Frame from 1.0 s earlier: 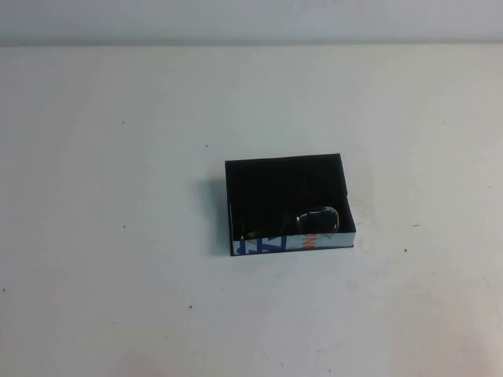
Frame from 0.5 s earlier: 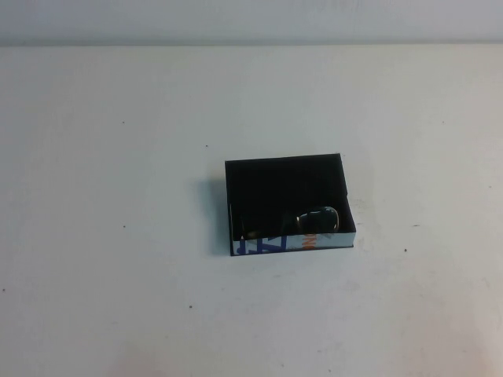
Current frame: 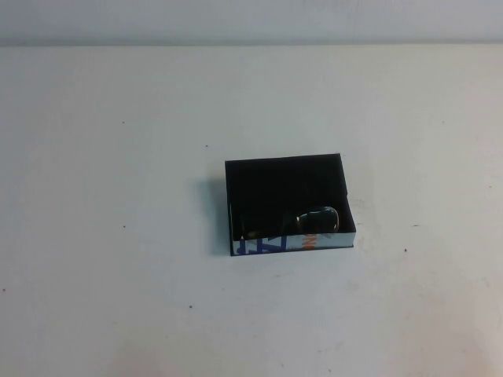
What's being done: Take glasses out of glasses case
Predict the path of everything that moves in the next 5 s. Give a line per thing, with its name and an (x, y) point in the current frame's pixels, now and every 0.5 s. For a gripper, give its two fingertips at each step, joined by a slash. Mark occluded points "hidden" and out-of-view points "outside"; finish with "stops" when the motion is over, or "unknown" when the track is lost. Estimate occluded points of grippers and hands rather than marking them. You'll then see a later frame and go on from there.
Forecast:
black-framed glasses: (289, 225) (289, 225) (289, 225) (289, 225) (289, 225) (290, 226) (291, 232) (292, 234) stops
robot's right gripper: outside outside outside outside outside outside (404, 209)/(405, 208) (314, 225)/(312, 199) (297, 226)/(296, 209) (286, 231)/(286, 208) (290, 243)/(290, 221)

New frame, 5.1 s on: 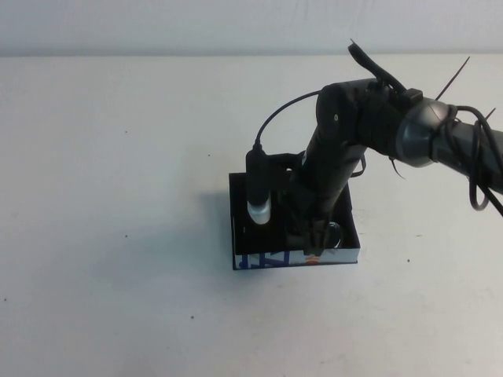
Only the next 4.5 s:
black-framed glasses: (293, 238) (296, 218) (298, 198) (383, 194) (427, 265) (423, 265) stops
robot's right gripper: (292, 246)/(291, 224) (288, 240)/(288, 221) (293, 201)/(294, 197) (395, 222)/(399, 222) (425, 265)/(431, 266) (429, 217)/(452, 218) outside outside outside outside

